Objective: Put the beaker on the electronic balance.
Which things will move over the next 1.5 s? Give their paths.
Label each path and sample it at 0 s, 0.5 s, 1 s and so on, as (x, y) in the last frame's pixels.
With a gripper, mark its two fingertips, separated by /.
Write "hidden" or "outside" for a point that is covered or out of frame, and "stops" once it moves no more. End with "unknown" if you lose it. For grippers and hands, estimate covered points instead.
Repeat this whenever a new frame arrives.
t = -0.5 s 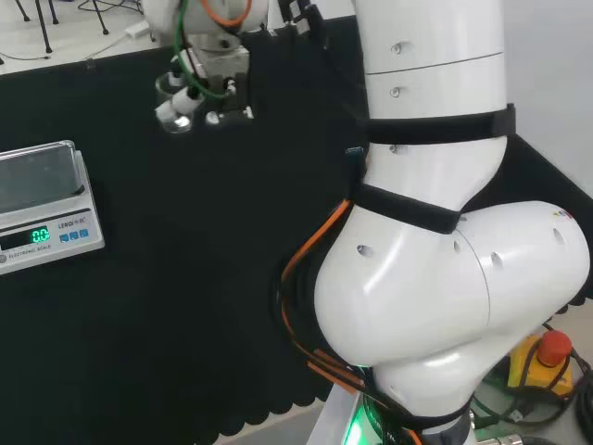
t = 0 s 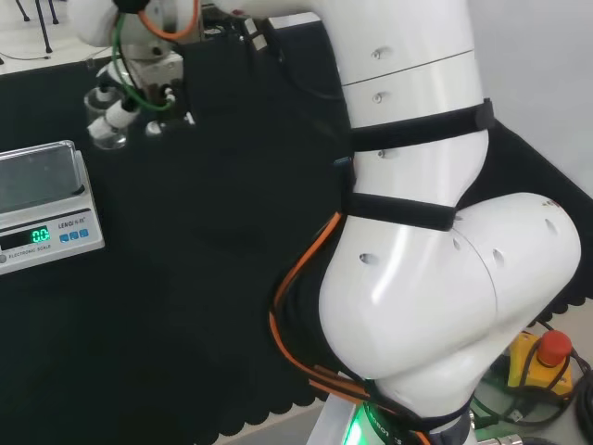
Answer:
clear glass beaker: (106, 119) (49, 132) (24, 159) (23, 165)
robot gripper: (95, 131)/(100, 95) (39, 147)/(41, 108) (16, 172)/(13, 133) (11, 184)/(0, 115)

